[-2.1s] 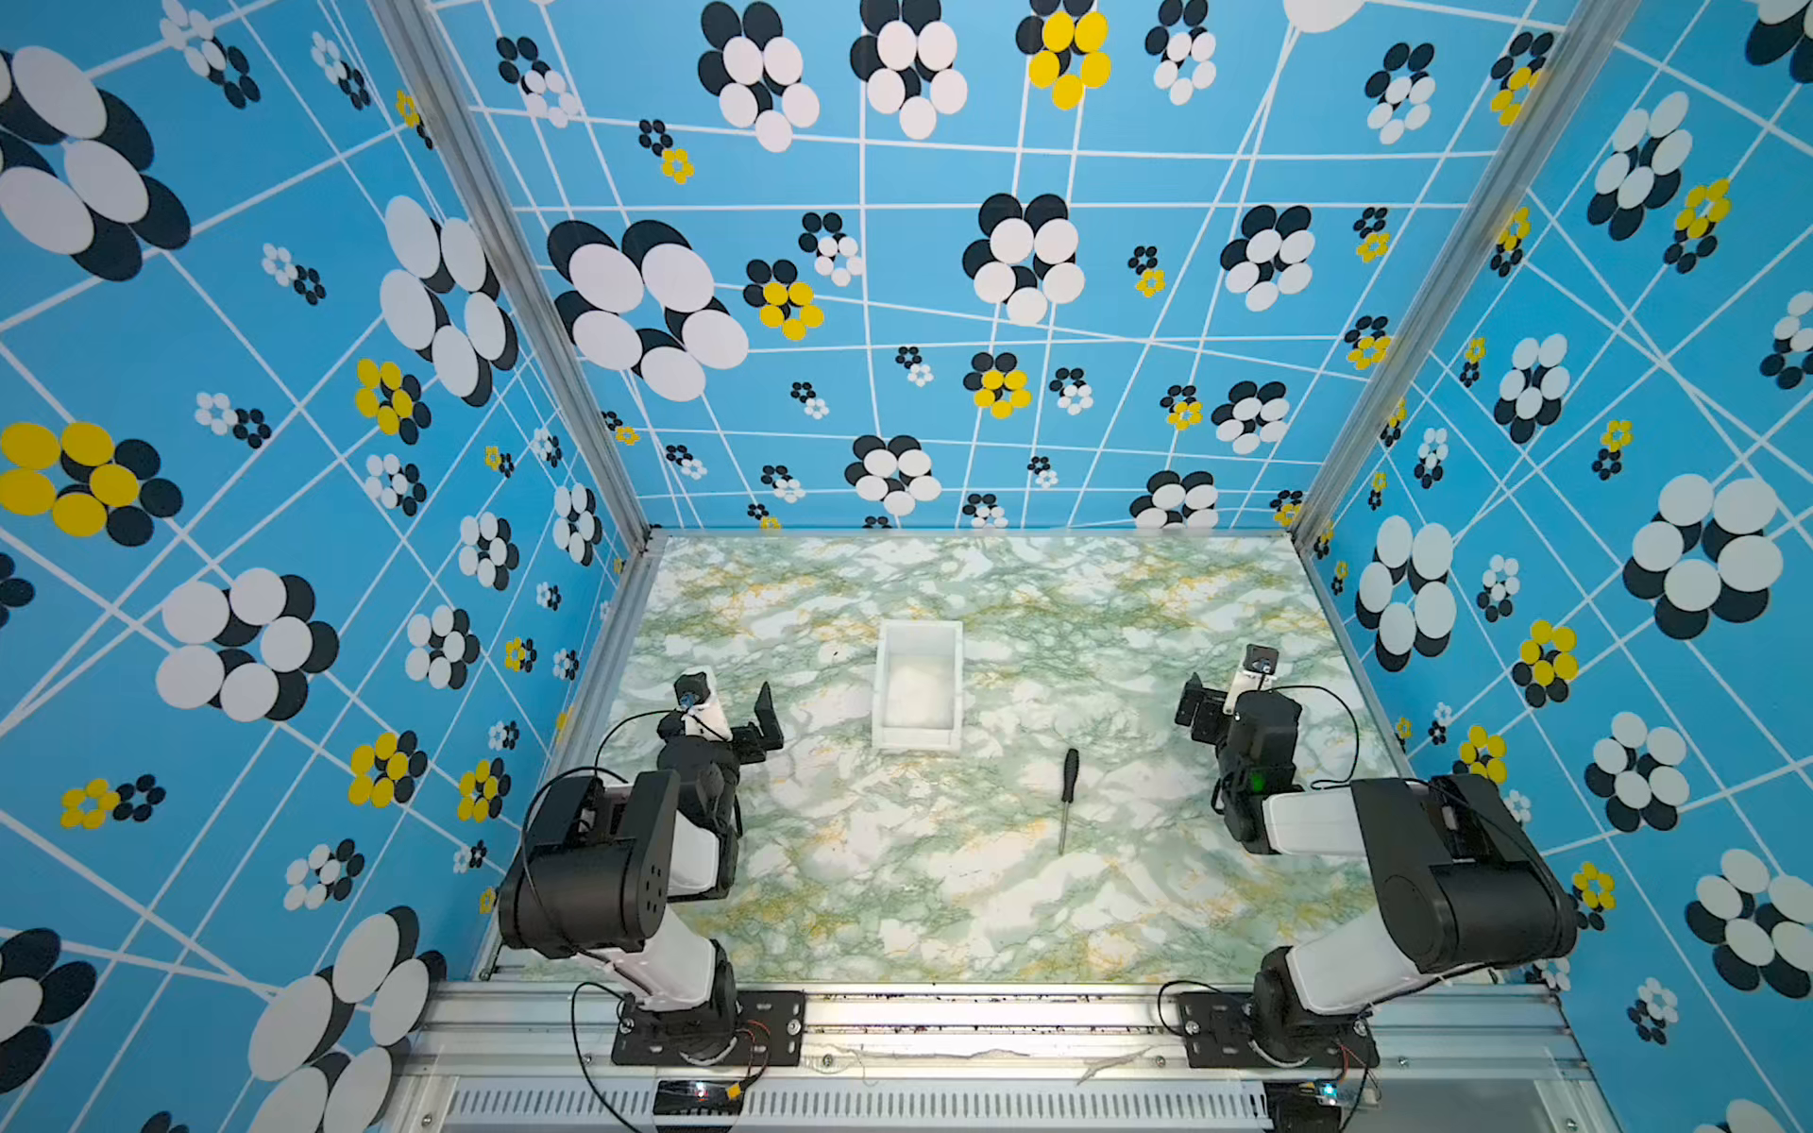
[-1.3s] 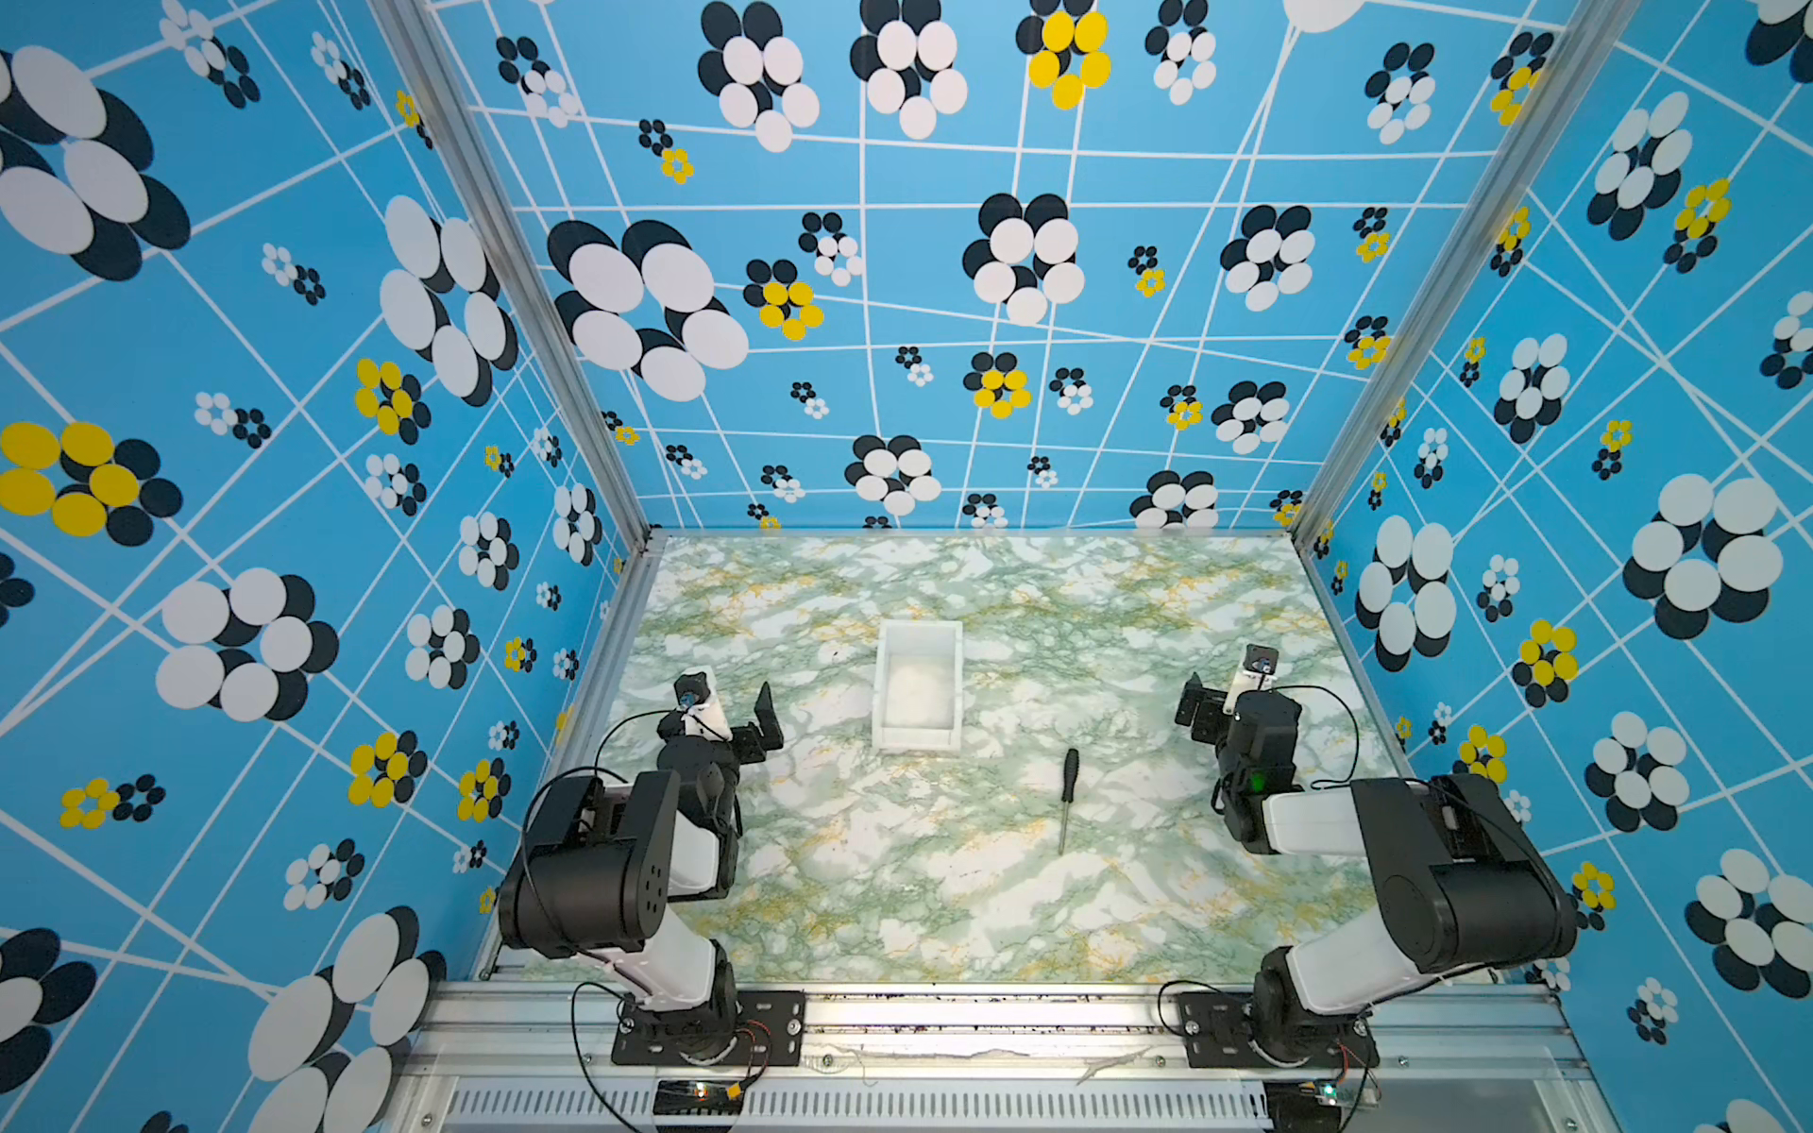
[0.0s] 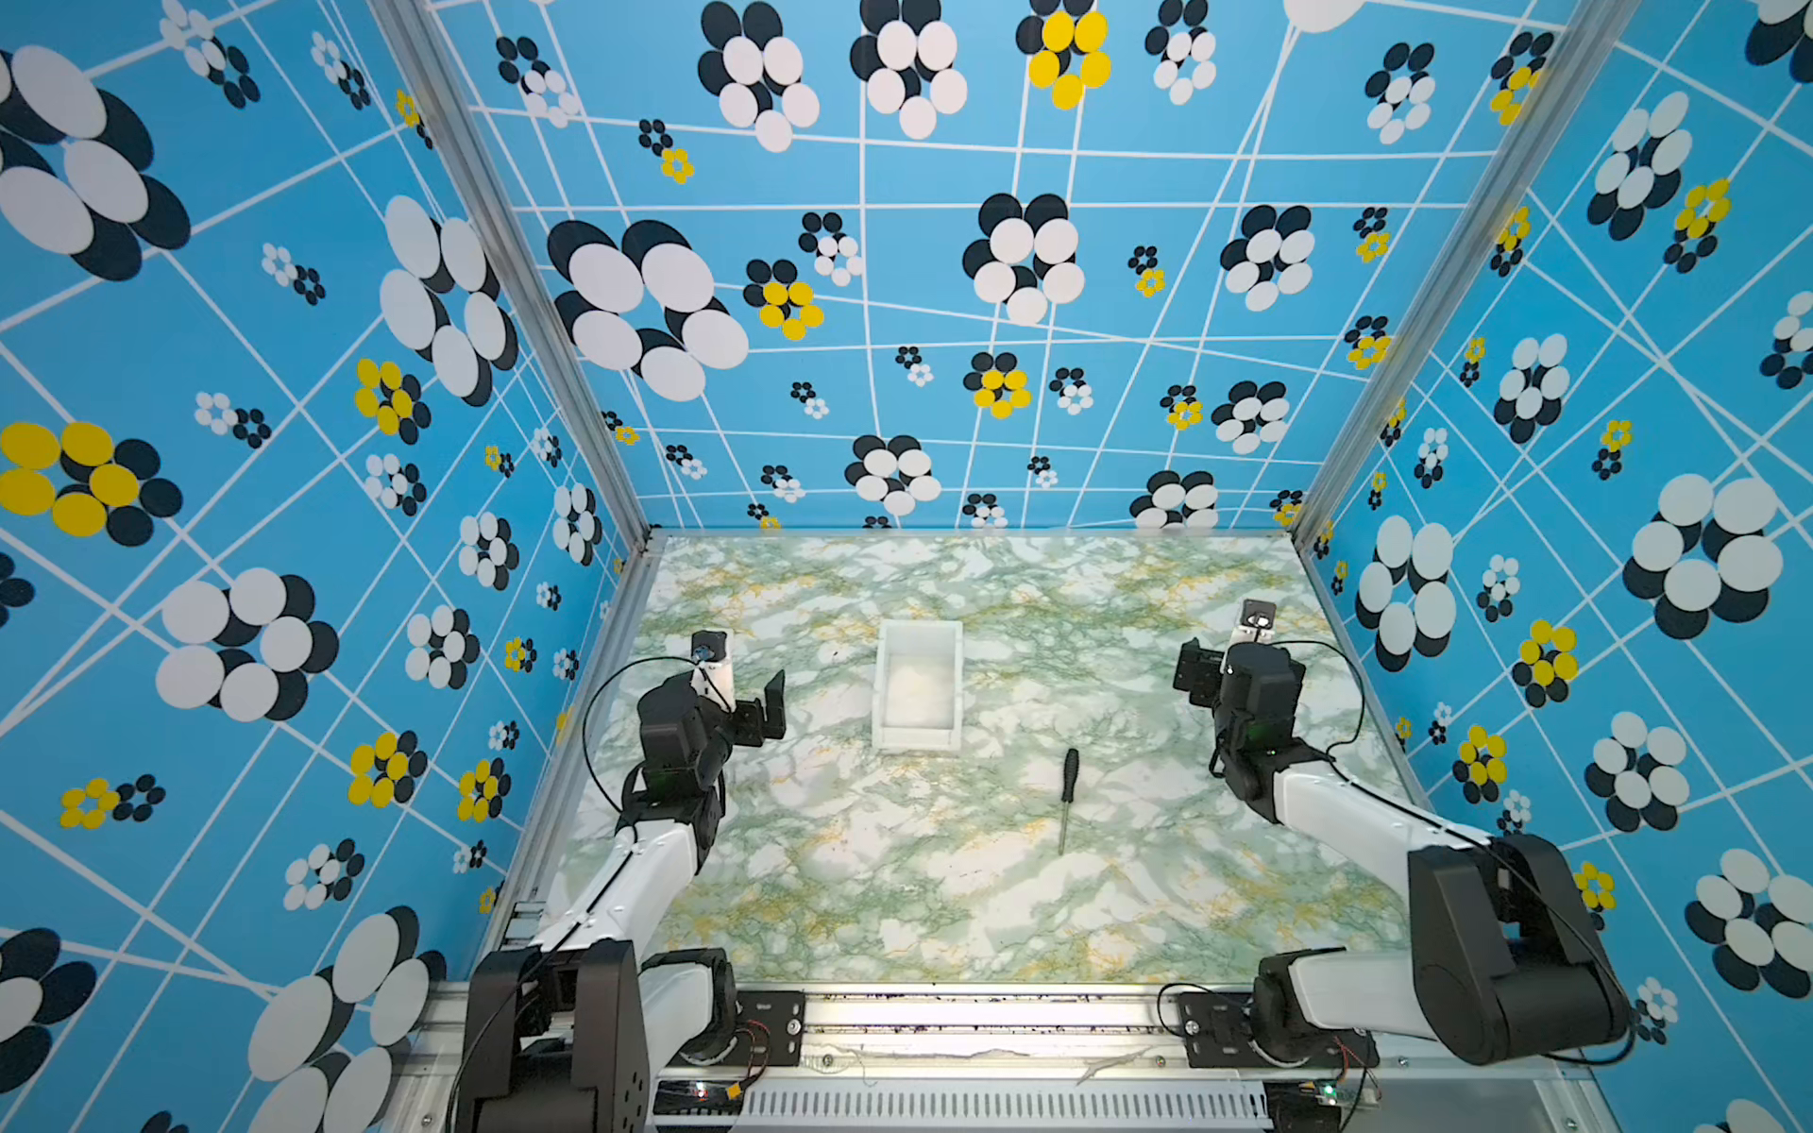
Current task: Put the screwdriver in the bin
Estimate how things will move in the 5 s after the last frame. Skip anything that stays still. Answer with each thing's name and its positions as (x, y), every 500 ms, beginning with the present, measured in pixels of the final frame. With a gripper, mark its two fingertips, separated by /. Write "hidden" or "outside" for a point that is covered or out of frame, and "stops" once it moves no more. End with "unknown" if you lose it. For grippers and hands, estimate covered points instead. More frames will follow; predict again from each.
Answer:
black-handled screwdriver: (1068, 790) (1068, 790) (1068, 790) (1068, 790) (1069, 790) (1074, 790) (1073, 783) (1068, 756) (1006, 674) (935, 660) (922, 666)
left gripper: (782, 671)/(728, 668) (785, 640)/(734, 637) (844, 654)/(798, 642) (856, 666)/(811, 652) (859, 671)/(813, 657) (862, 672)/(816, 657) (864, 674)/(819, 660) (861, 677)/(816, 663) (850, 674)/(804, 660) (836, 663)/(790, 651) (839, 663)/(794, 651)
right gripper: (1184, 646)/(1235, 651) (1119, 694)/(1170, 697) (1067, 755)/(1116, 756) (1054, 773)/(1096, 773) (1055, 773)/(1090, 773) (1065, 773)/(1082, 773) (1065, 766)/(1082, 766) (1059, 739)/(1076, 739) (997, 657)/(1014, 657) (924, 643)/(941, 643) (910, 650)/(927, 650)

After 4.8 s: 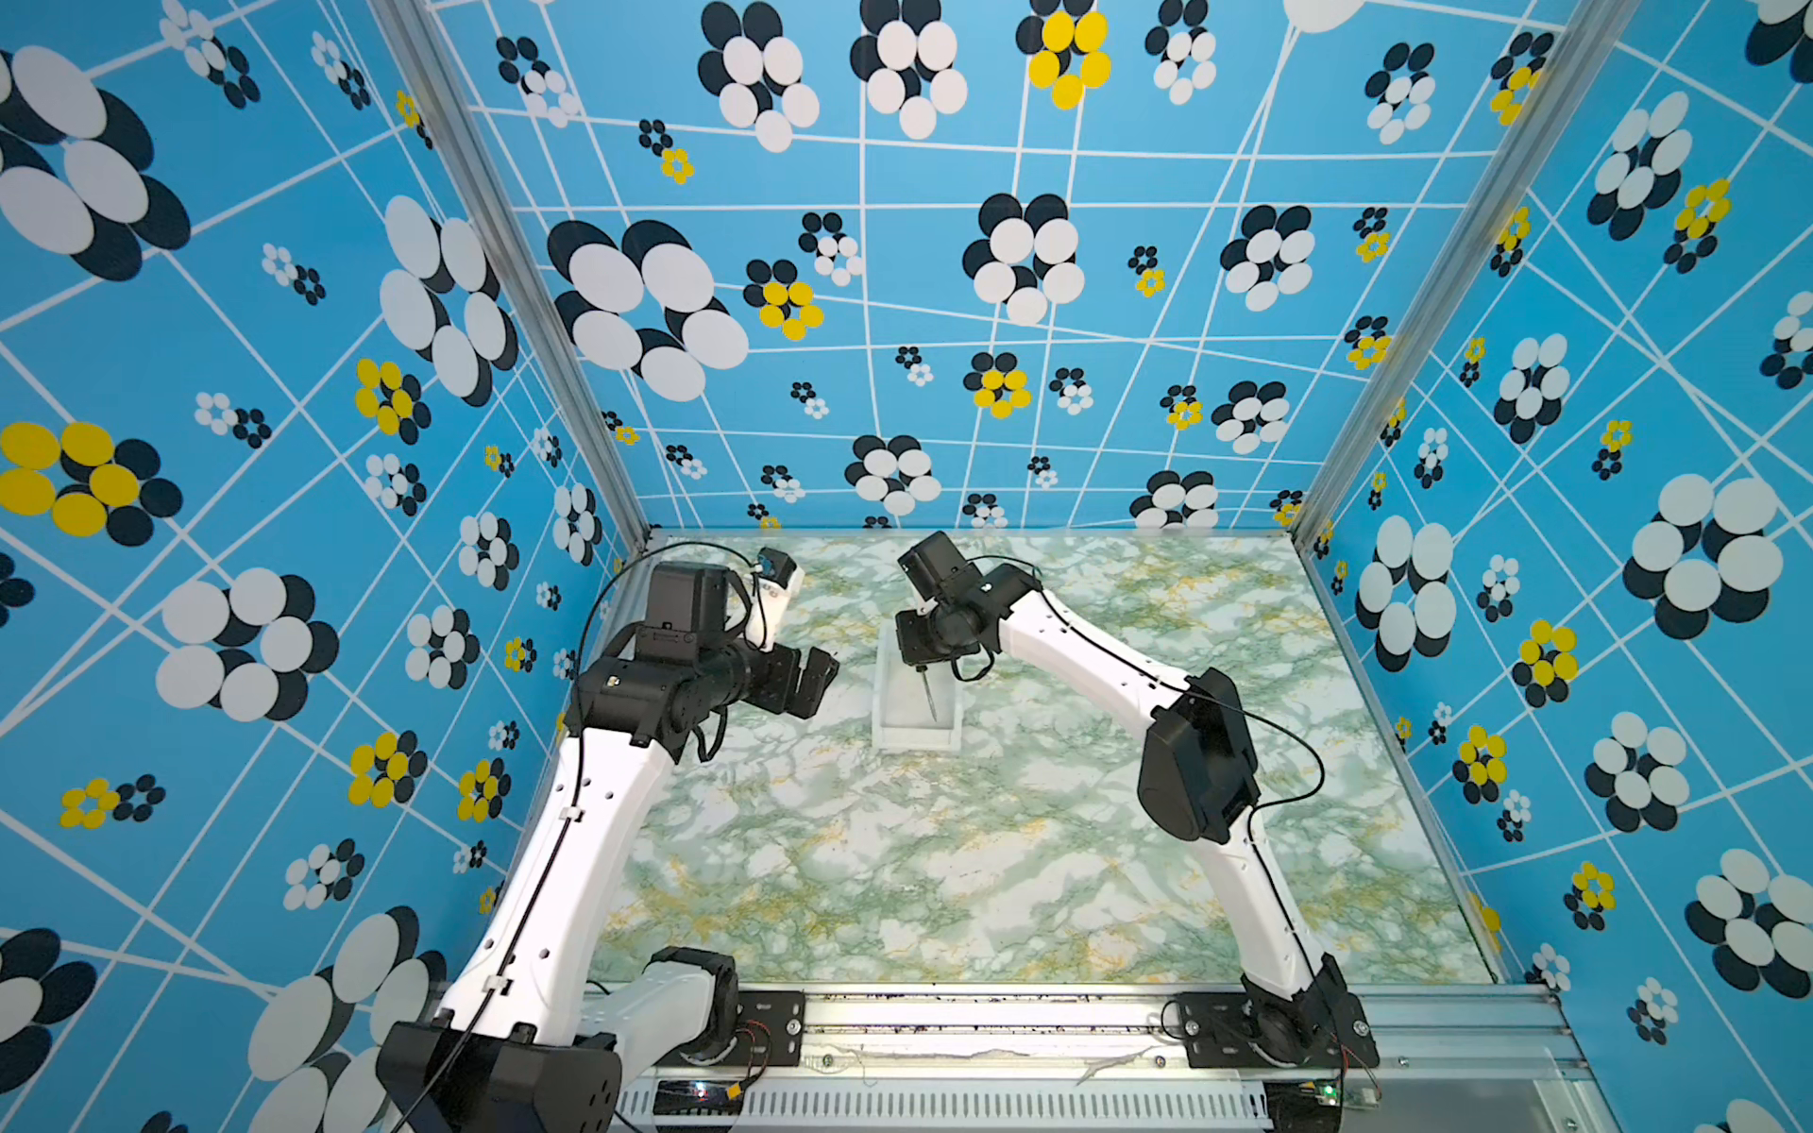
left gripper: (839, 663)/(793, 651) (841, 663)/(796, 651) (841, 663)/(796, 651) (841, 663)/(796, 651) (839, 661)/(793, 650) (824, 653)/(779, 644) (789, 651)/(742, 649) (782, 708)/(731, 708) (782, 697)/(731, 697) (778, 695)/(725, 693) (772, 689)/(719, 687)
right gripper: (912, 646)/(929, 646) (906, 657)/(924, 657) (900, 659)/(917, 659) (898, 663)/(915, 663) (889, 658)/(929, 658) (901, 636)/(943, 636) (987, 673)/(1033, 671) (1068, 714)/(1119, 714) (1142, 674)/(1193, 674) (1182, 678)/(1233, 680) (1190, 680)/(1240, 683)

